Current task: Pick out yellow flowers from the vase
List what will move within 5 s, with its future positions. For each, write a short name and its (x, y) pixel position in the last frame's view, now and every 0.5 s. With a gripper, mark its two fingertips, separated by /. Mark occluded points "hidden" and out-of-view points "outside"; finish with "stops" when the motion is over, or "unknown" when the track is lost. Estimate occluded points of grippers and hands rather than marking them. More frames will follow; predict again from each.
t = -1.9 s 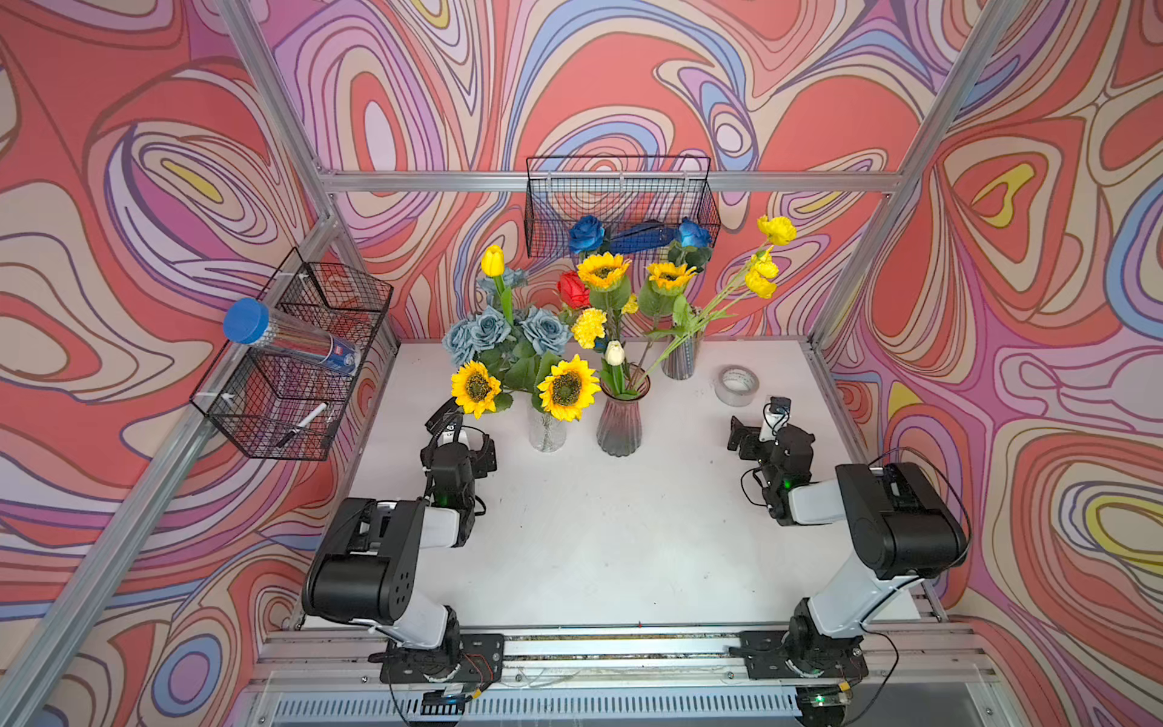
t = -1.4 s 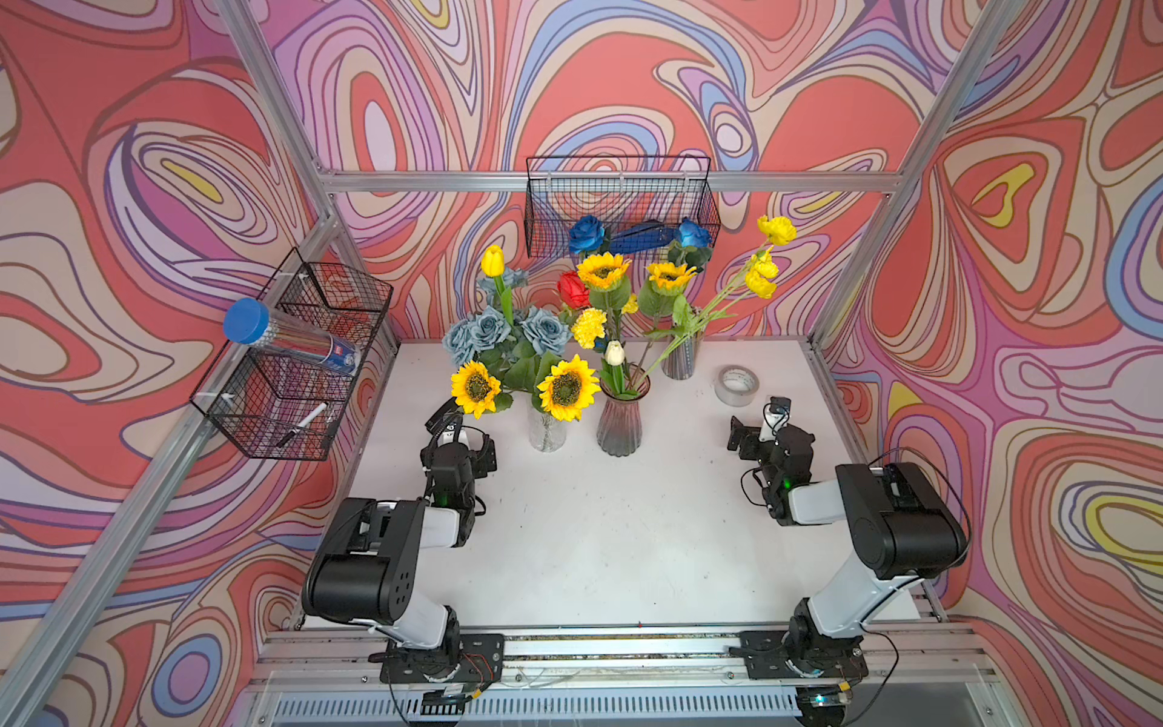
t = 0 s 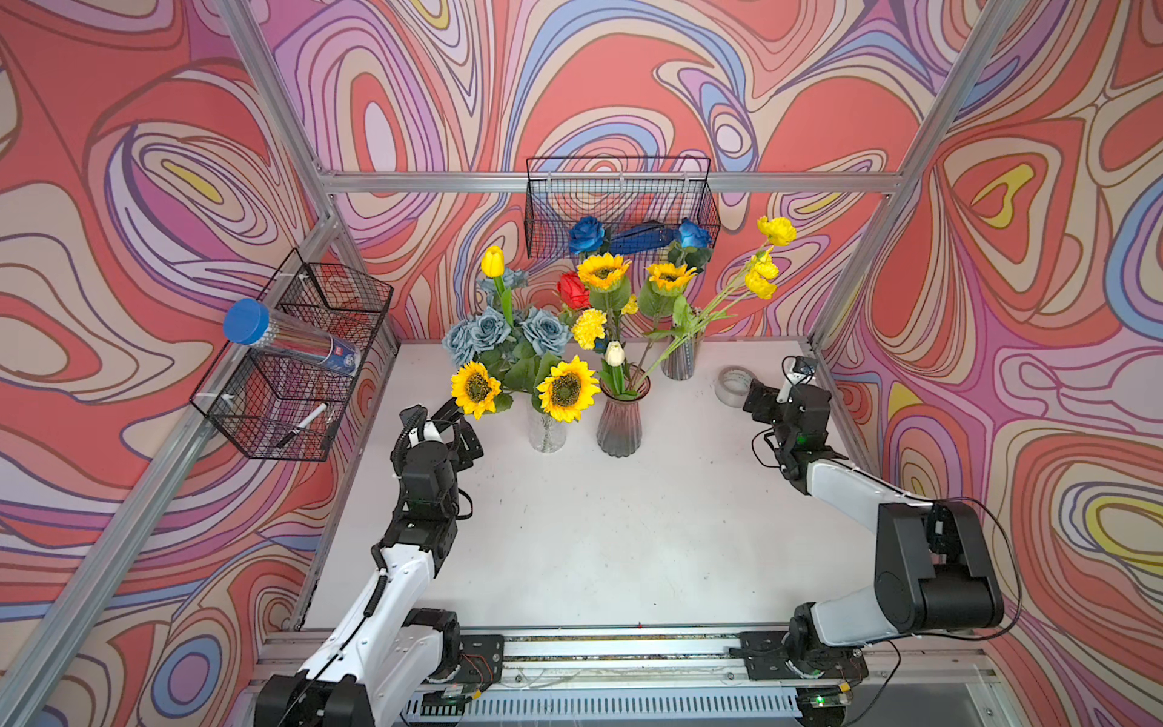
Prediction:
yellow poppy stem: (716, 305) (716, 305) (716, 305) (716, 305) (716, 305) (716, 305) (713, 302) (709, 299) (719, 296) (718, 293) (731, 281)
robot's left gripper: (413, 434)/(462, 418) (415, 452)/(462, 428) (425, 456)/(473, 434) (455, 446)/(503, 433) (442, 430)/(494, 419) (450, 436)/(503, 437) (462, 442)/(512, 445) stops
robot's right gripper: (753, 382)/(792, 390) (713, 387)/(753, 390) (695, 402)/(736, 400) (676, 401)/(707, 391) (664, 375)/(678, 367) (658, 357)/(671, 350) (654, 347)/(663, 343) (655, 345)/(659, 344) (666, 332)/(667, 332) (669, 333)/(671, 332) (678, 316)/(680, 314)

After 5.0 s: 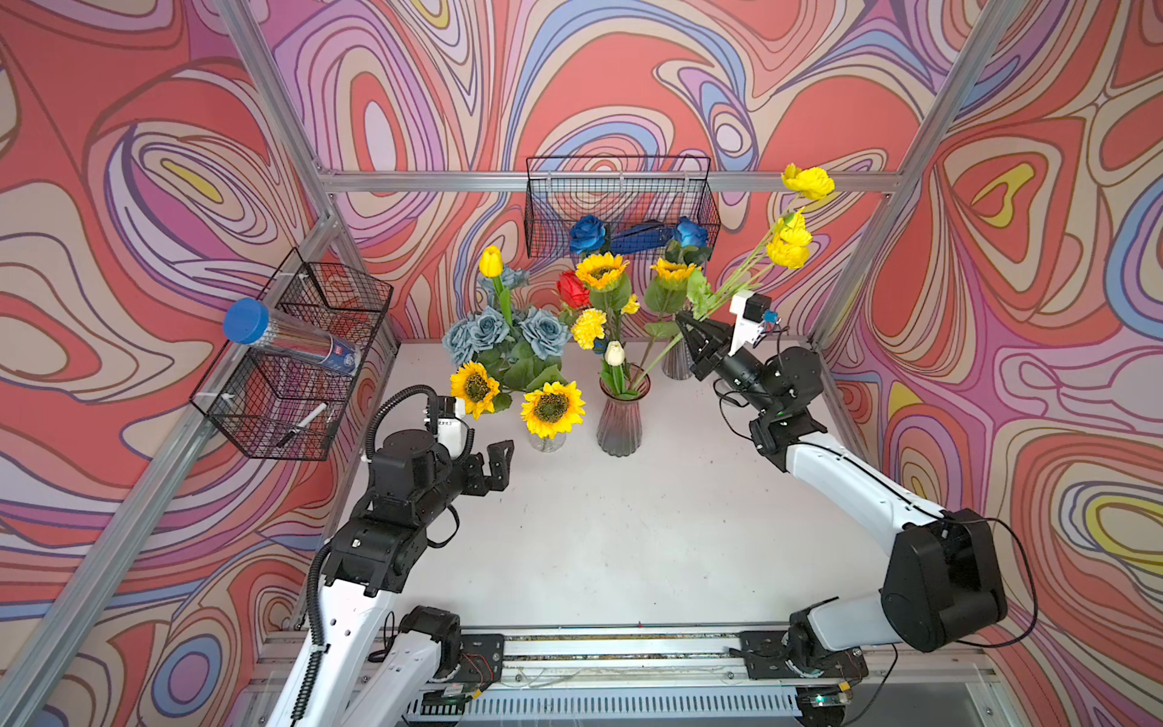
yellow poppy stem: (732, 280) (760, 257) (834, 216) (861, 215) (792, 295) (750, 391) (715, 432) (701, 442) (694, 446) stops
long-stemmed sunflower: (661, 314) (659, 314) (662, 316) (672, 321) (685, 326) stops
robot's left gripper: (462, 441)/(512, 443) (461, 441)/(511, 443) (455, 442)/(507, 444) (454, 442)/(506, 444) (455, 442)/(506, 444) (455, 441)/(506, 442) (456, 441)/(506, 442) (456, 441)/(506, 442) (456, 441)/(506, 442) (453, 441)/(503, 441) (438, 442)/(490, 436)
robot's right gripper: (679, 315)/(681, 314) (693, 296)/(695, 295) (742, 264)/(744, 261) (779, 254)/(781, 253) (745, 335)/(748, 335) (735, 397)/(737, 398) (699, 421)/(700, 422) (685, 435)/(686, 436) (680, 436)/(682, 437) (679, 433)/(689, 441) (691, 401)/(720, 414)

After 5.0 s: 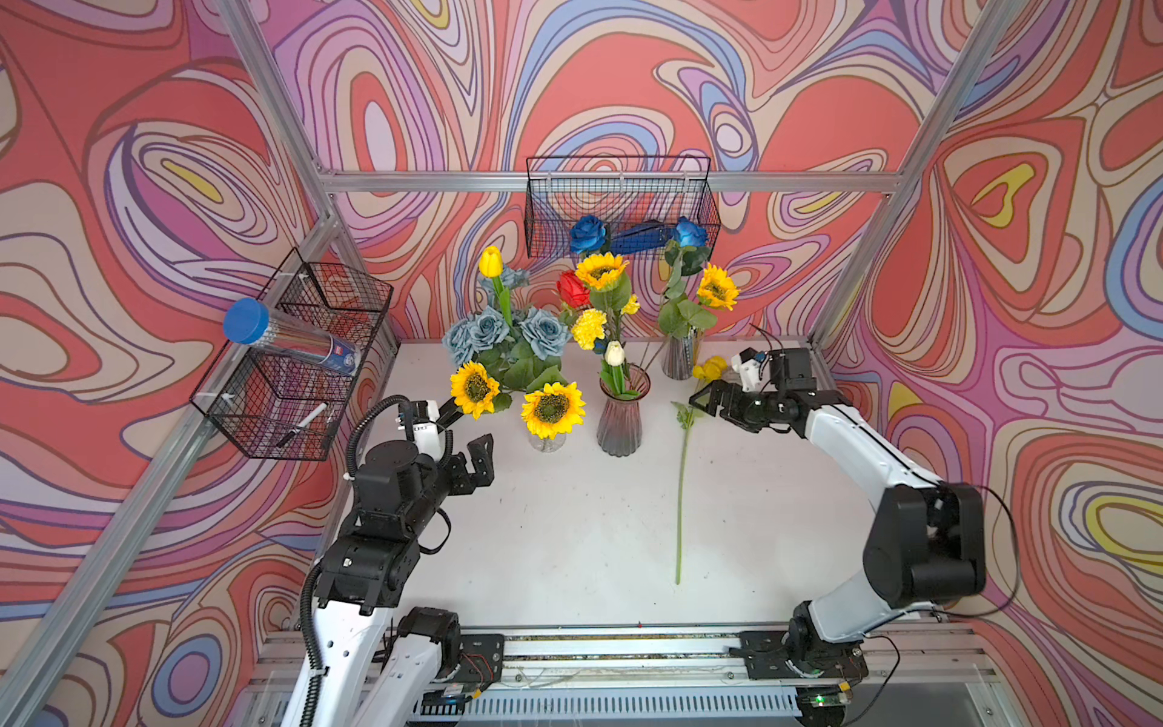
robot's left gripper: (438, 442)/(490, 436) (405, 450)/(459, 432) (412, 451)/(464, 435) (410, 453)/(463, 437) (411, 453)/(464, 438) (407, 456)/(461, 441) (413, 451)/(466, 437) stops
robot's right gripper: (691, 401)/(720, 414) (706, 405)/(743, 415) (697, 399)/(730, 404) (689, 400)/(720, 400) (686, 395)/(711, 393) (680, 393)/(703, 389) (684, 381)/(698, 378) (661, 362)/(671, 358) (650, 352)/(658, 348) stops

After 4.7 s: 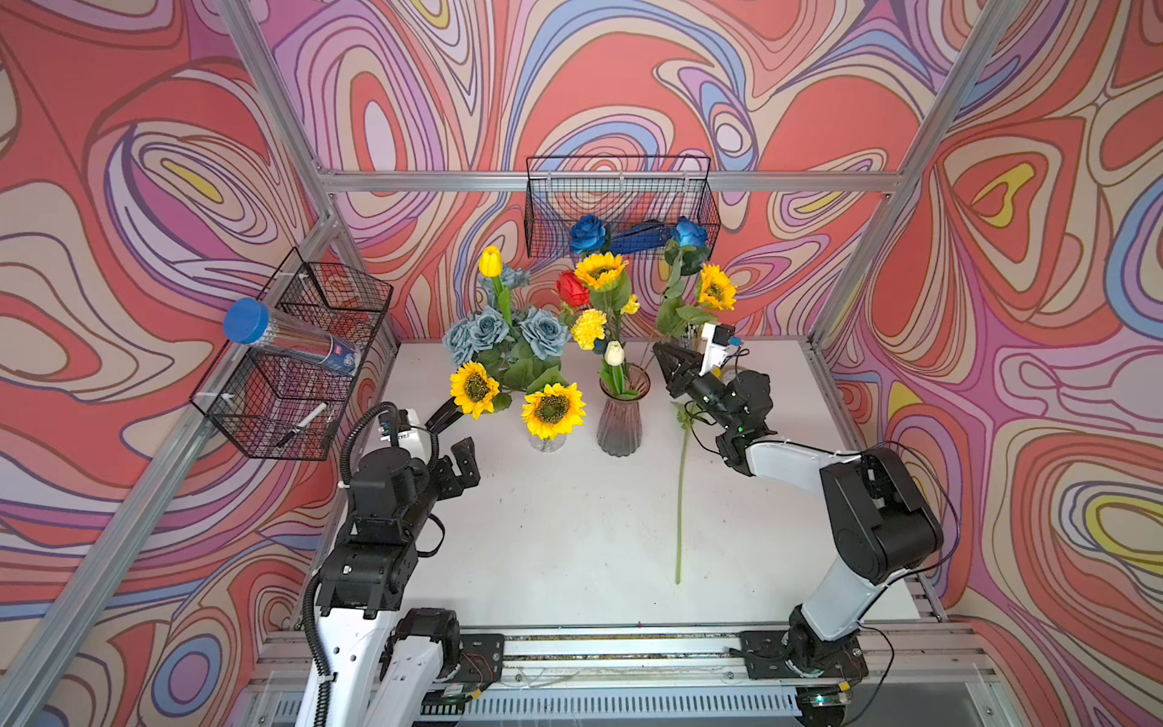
long-stemmed sunflower: (681, 324) (684, 318) (694, 311) (738, 294) (797, 285) (763, 314) (723, 378) (692, 422) (680, 443) (676, 450) (674, 452)
robot's left gripper: (418, 453)/(470, 440) (418, 453)/(470, 440) (418, 453)/(470, 440) (418, 453)/(470, 440) (418, 453)/(471, 440) (418, 453)/(471, 440) (419, 453)/(471, 440) (419, 453)/(471, 440) (419, 453)/(471, 440) (419, 453)/(471, 440) (449, 443)/(494, 434)
robot's right gripper: (655, 345)/(659, 344) (655, 346)/(656, 345) (666, 332)/(667, 332) (697, 317)/(698, 316) (752, 307)/(754, 306) (742, 335)/(744, 335) (715, 382)/(717, 382) (687, 418)/(688, 419) (669, 444)/(670, 444) (671, 443)/(673, 444) (674, 426)/(686, 431)

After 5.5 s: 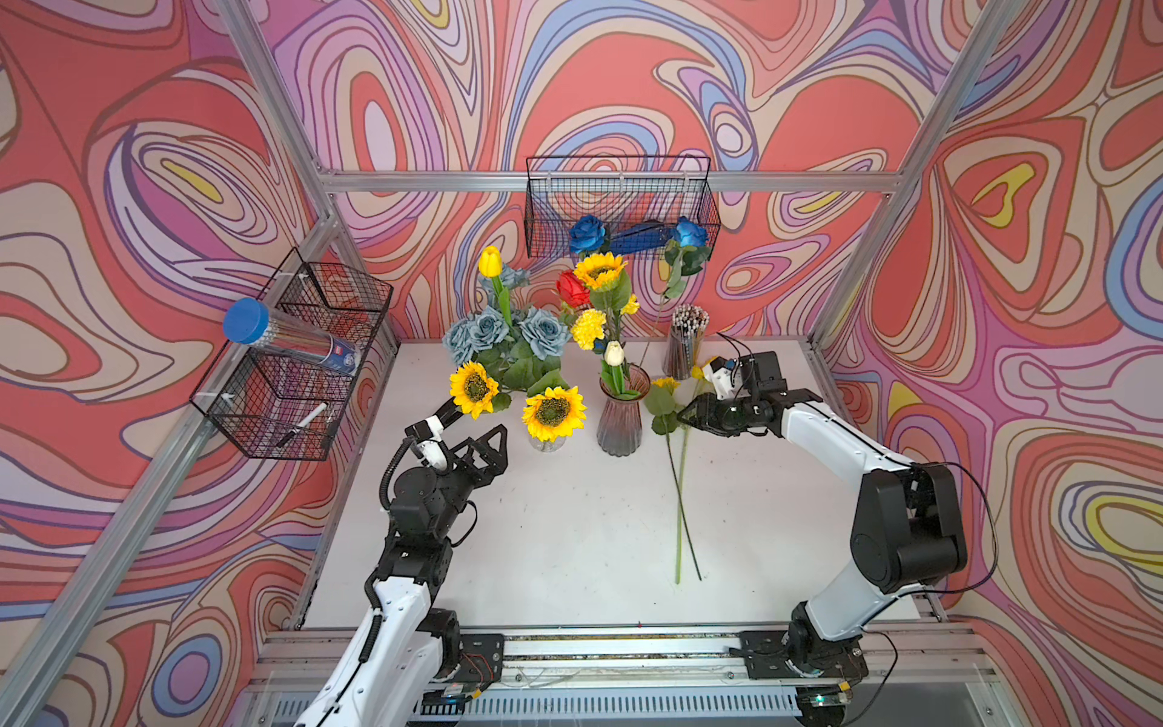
large-leafed sunflower: (498, 387) (498, 387) (496, 383) (495, 380) (493, 375) (490, 368) (486, 360) (479, 347) (475, 340) (478, 330) (514, 325)
round-faced sunflower: (552, 409) (552, 409) (552, 409) (552, 411) (550, 415) (546, 420) (559, 426) (566, 441) (552, 447) stops
robot's left gripper: (473, 439)/(504, 427) (489, 416)/(516, 407) (491, 388)/(510, 381) (491, 384)/(503, 380) (491, 382)/(497, 380) (486, 369)/(489, 368) (481, 357)/(483, 356) (472, 345)/(475, 345) (468, 345)/(471, 345) (460, 328)/(463, 328) (513, 327)/(515, 329)
robot's right gripper: (677, 417)/(690, 422) (677, 417)/(689, 421) (677, 418)/(689, 423) (676, 420)/(688, 424) (676, 418)/(688, 422) (676, 417)/(688, 421) (676, 417)/(688, 422) (676, 417)/(688, 422) (675, 417)/(687, 422) (675, 417)/(687, 422) (689, 383)/(699, 381)

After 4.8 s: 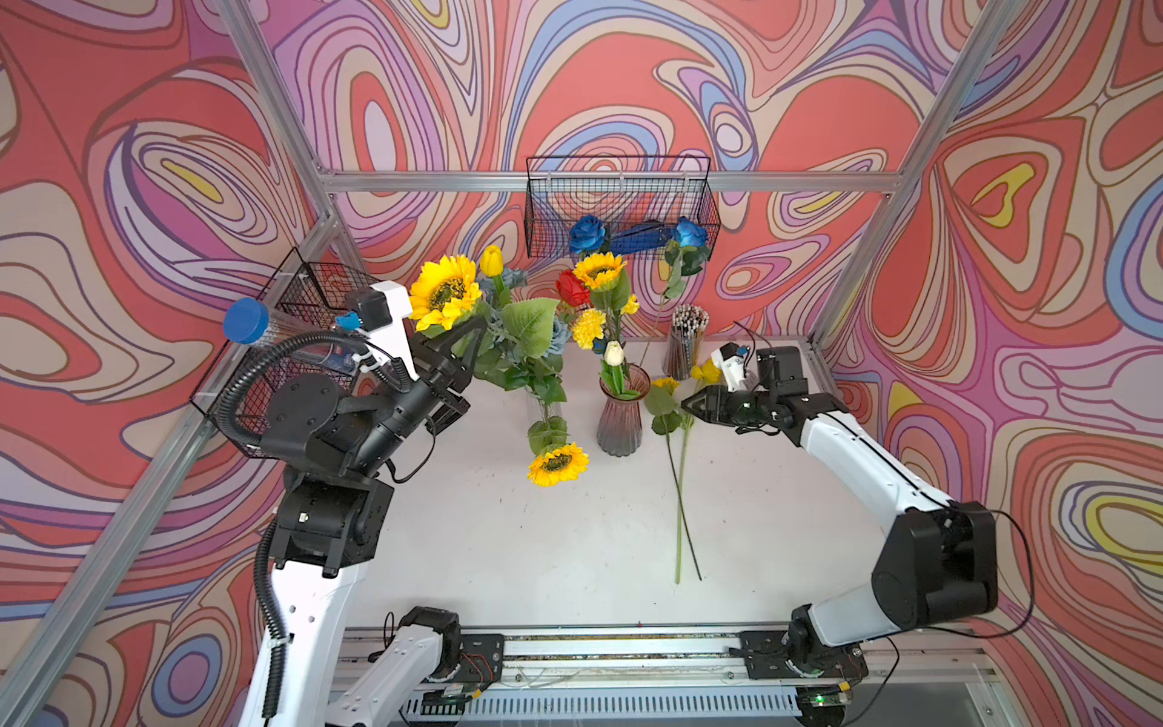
large-leafed sunflower: (485, 322) (556, 329) (596, 346) (609, 354) (607, 353) (654, 327) (730, 349) (699, 413) (688, 437) (681, 447) (681, 449)
round-faced sunflower: (554, 447) (554, 447) (554, 447) (552, 451) (552, 451) (552, 451) (552, 453) (555, 474) stops
robot's left gripper: (483, 317)/(486, 319) (551, 329)/(552, 330) (602, 347)/(602, 348) (605, 348)/(606, 349) (599, 341)/(610, 353) (536, 342)/(562, 357) (481, 383)/(514, 384) (467, 411)/(504, 410) (470, 418)/(507, 417) (485, 442)/(517, 436) (514, 468)/(541, 462)
robot's right gripper: (682, 405)/(693, 407) (664, 393)/(666, 380) (626, 415)/(623, 397) (614, 415)/(613, 410) (613, 412)/(612, 410) (641, 381)/(641, 380) (710, 388)/(711, 388) (690, 450)/(691, 451) (683, 471)/(684, 472) (681, 466)/(689, 472) (687, 448)/(698, 454)

